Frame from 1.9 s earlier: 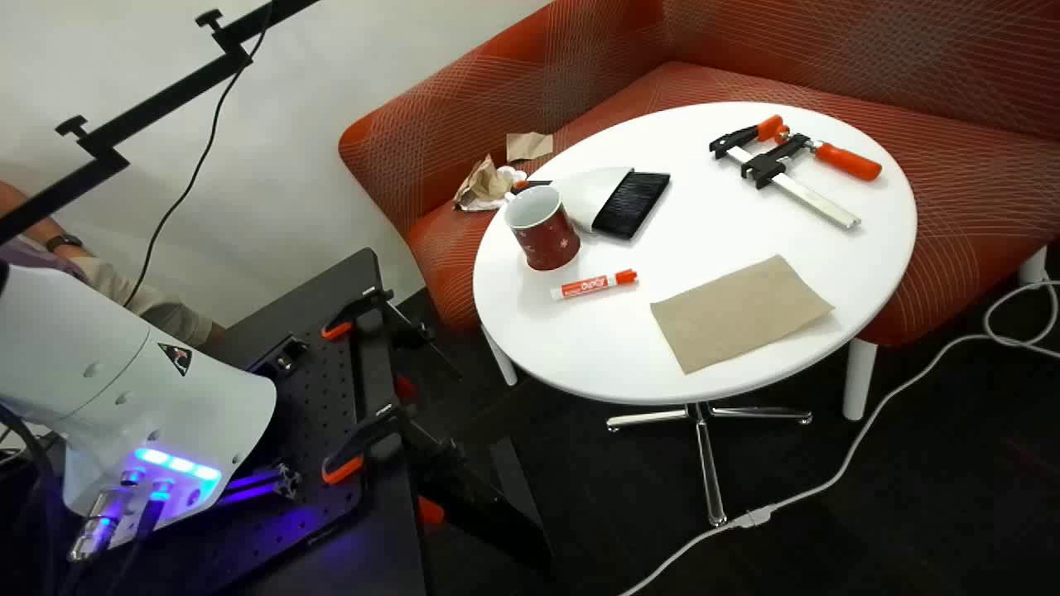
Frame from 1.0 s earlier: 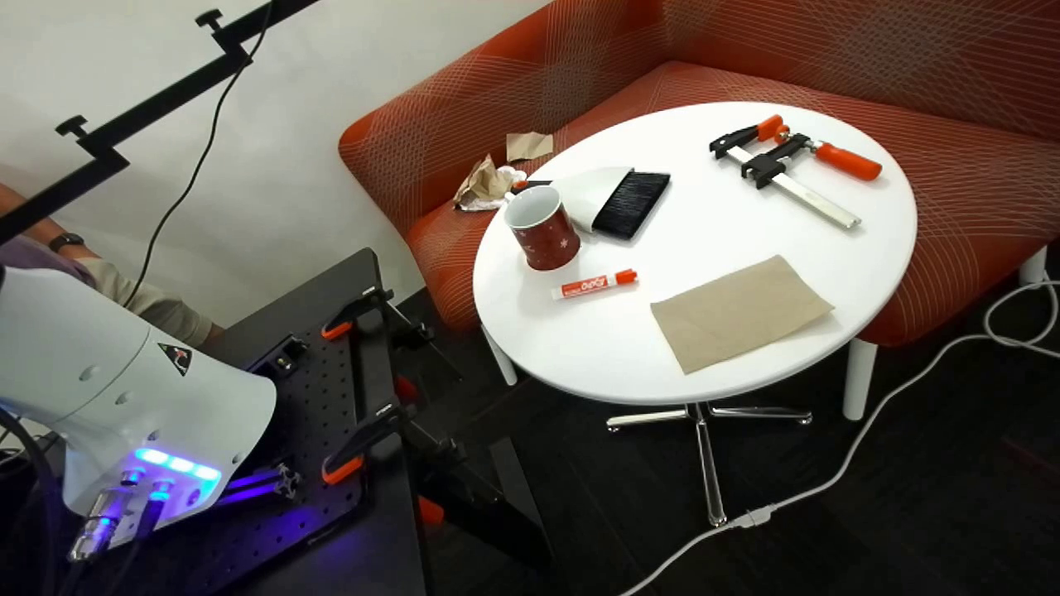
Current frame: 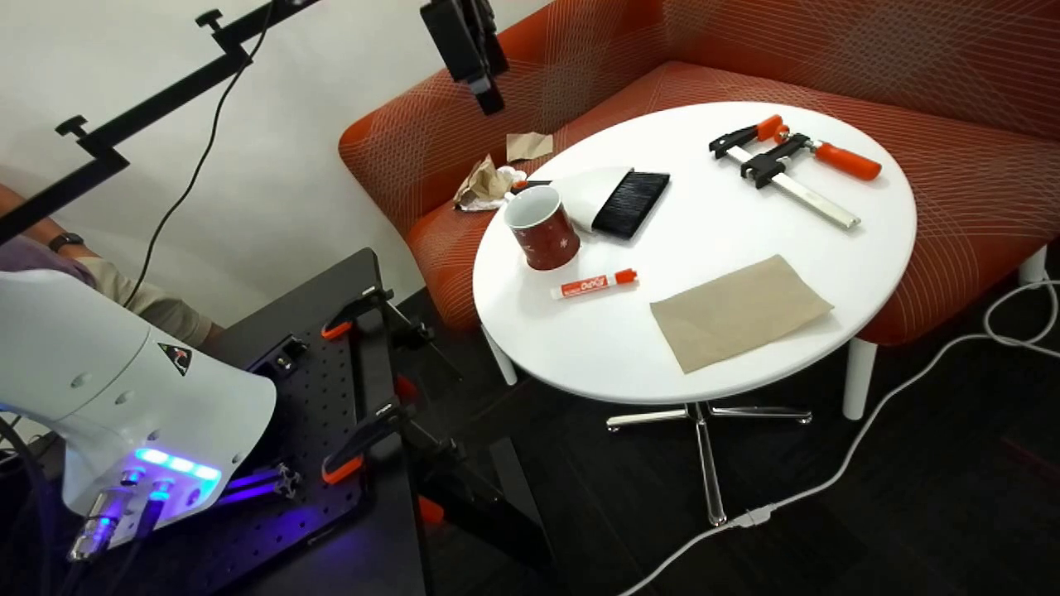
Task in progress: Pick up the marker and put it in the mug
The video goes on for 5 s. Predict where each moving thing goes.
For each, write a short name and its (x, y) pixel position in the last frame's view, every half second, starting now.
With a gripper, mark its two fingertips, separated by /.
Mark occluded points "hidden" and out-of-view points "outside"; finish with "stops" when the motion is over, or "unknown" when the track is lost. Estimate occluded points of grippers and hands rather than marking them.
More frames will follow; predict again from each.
red Expo marker: (595, 283) (595, 283) (595, 283) (595, 283) (595, 283) (595, 283) (595, 283) (594, 277) (592, 258) (590, 240) (568, 189)
gripper: (499, 106)/(501, 71) (517, 165)/(522, 126) (517, 167)/(523, 128) (544, 202)/(551, 160) (570, 238)/(574, 196) (596, 271)/(598, 228) (605, 291)/(609, 248) (615, 300)/(618, 270) (623, 286)/(624, 277) (620, 247)/(619, 238) (593, 166)/(591, 159)

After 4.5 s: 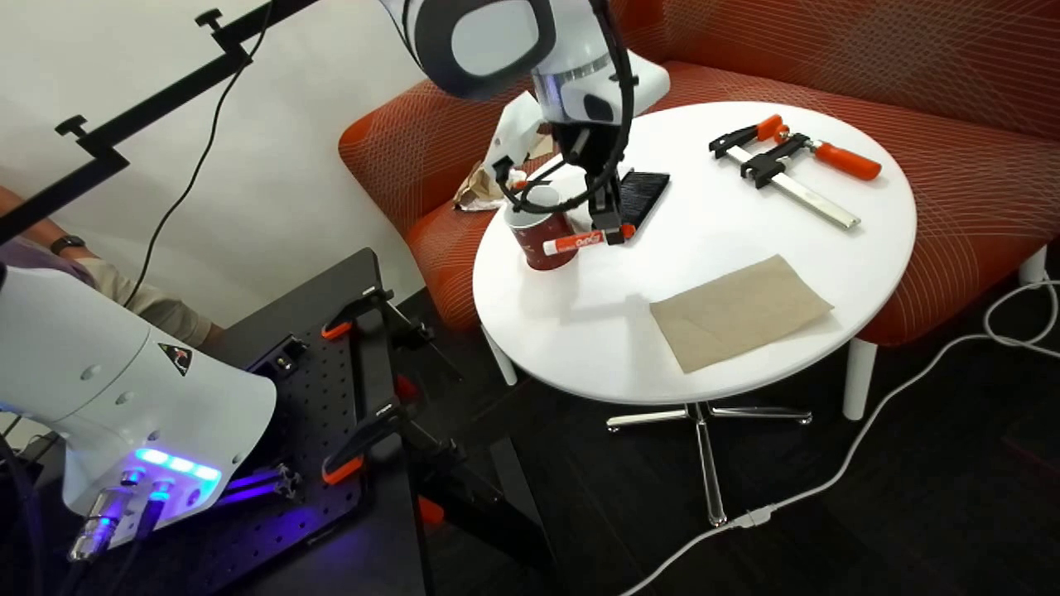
red Expo marker: (590, 238) (566, 185) (542, 132) (520, 83) (525, 98) (541, 121) (521, 116) (499, 109) (480, 103) (480, 109) (487, 117)
gripper: (618, 242)/(618, 233) (592, 160)/(590, 153) (572, 79)/(569, 74) (561, 71)/(555, 67) (566, 85)/(558, 82) (576, 107)/(563, 103) (571, 96)/(557, 94) (533, 81)/(518, 81) (482, 80)/(467, 81) (482, 82)/(468, 84) (481, 92)/(468, 96)

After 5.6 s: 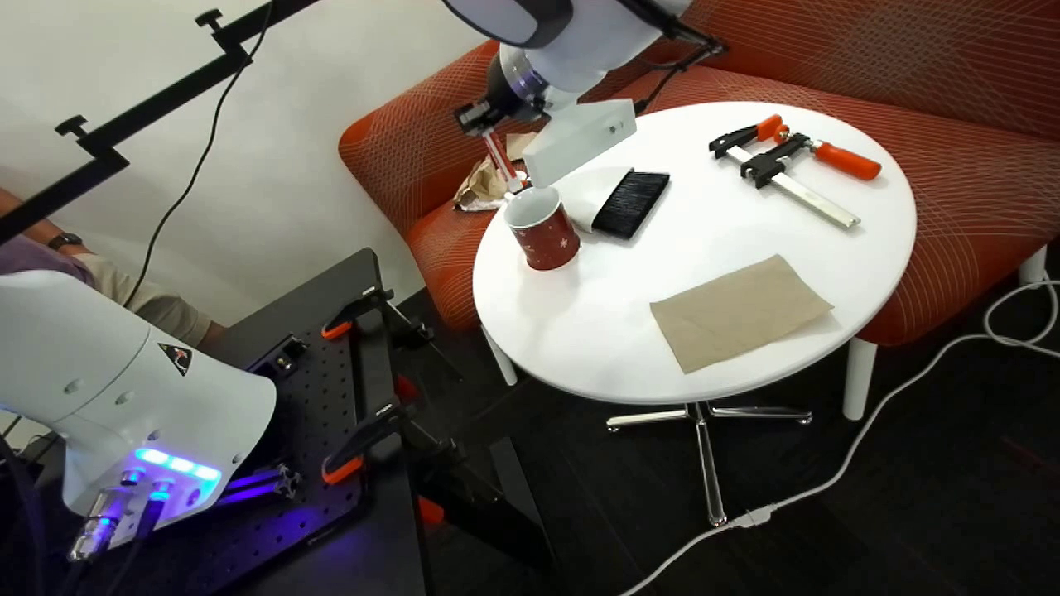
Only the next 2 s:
red Expo marker: (499, 152) (511, 173) (521, 185) (531, 198) (540, 209)
gripper: (488, 124)/(477, 130) (503, 146)/(493, 152) (512, 166)/(499, 173) (529, 144)/(489, 166) (516, 87)/(465, 119)

